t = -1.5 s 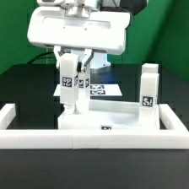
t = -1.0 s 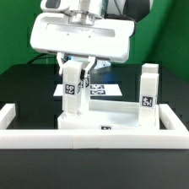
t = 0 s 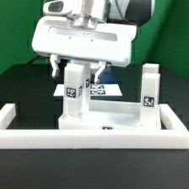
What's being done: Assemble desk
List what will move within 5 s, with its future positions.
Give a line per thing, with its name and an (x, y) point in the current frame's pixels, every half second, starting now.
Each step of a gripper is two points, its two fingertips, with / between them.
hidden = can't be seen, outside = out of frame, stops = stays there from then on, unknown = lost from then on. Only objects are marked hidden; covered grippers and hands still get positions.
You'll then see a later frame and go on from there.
white desk leg: (74, 92) (73, 92) (73, 92) (73, 92) (73, 92) (72, 92) (72, 93) (76, 94) (82, 94) (82, 94) (83, 94)
white desk top with attached legs: (113, 109) (113, 109) (113, 109) (113, 109) (113, 109) (114, 109) (117, 110) (120, 110) stops
gripper: (60, 78)/(90, 83) (57, 72)/(89, 76) (50, 68)/(81, 71) (53, 68)/(83, 72) (59, 75)/(83, 78) (66, 75)/(76, 78) (67, 78)/(69, 80) (77, 78)/(73, 79) (82, 79)/(79, 80) (79, 76)/(88, 81) (74, 76)/(101, 81)

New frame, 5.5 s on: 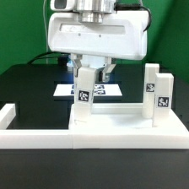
white desk leg: (85, 95) (83, 95) (82, 95) (83, 95) (83, 95) (83, 95) (84, 95) (82, 95) (80, 96) stops
gripper: (83, 77)/(100, 80) (86, 78)/(95, 80) (95, 80)/(93, 81) (95, 79)/(91, 81) (84, 76)/(96, 76) (69, 79)/(99, 79) (74, 79)/(90, 79) (76, 78)/(79, 79) (72, 79)/(71, 81) (65, 82)/(80, 83) (66, 86)/(97, 84)

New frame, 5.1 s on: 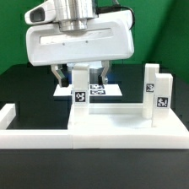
white desk leg: (80, 96) (80, 97) (81, 97) (80, 97) (79, 98) (79, 98) (79, 98) (79, 98) (75, 99) stops
gripper: (67, 86)/(99, 85) (74, 86)/(86, 86) (80, 85)/(83, 87) (76, 84)/(74, 88) (60, 87)/(78, 88) (62, 84)/(95, 82) (68, 85)/(89, 84) (72, 84)/(84, 85) (73, 84)/(73, 87) (67, 89)/(85, 91) (60, 90)/(87, 90)

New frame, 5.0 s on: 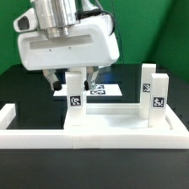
white desk leg: (75, 99) (75, 99) (76, 99) (79, 100) (81, 100) stops
white desk top with attached legs: (116, 110) (116, 110) (117, 110) (119, 110) stops
gripper: (60, 90)/(87, 90) (58, 84)/(88, 82) (67, 83)/(79, 84) (77, 83)/(77, 86) (79, 82)/(82, 88) (75, 83)/(95, 87) (68, 86)/(100, 86) (74, 87)/(88, 87) (79, 86)/(84, 89) (80, 86)/(80, 89) (79, 85)/(97, 86)

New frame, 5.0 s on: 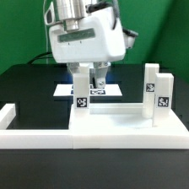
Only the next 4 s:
white desk leg: (82, 100) (82, 100) (82, 100) (82, 99) (80, 98) (76, 100) (77, 101) (81, 101) (80, 101)
white desk top with attached legs: (120, 110) (120, 110) (120, 110) (120, 110) (120, 109) (115, 110) (117, 110) (120, 110) (120, 110)
gripper: (79, 85)/(97, 86) (68, 87)/(100, 87) (72, 90)/(105, 87) (74, 88)/(88, 88) (75, 86)/(82, 88) (69, 87)/(70, 90) (81, 88)/(74, 92) (81, 87)/(72, 91) (93, 69)/(76, 73)

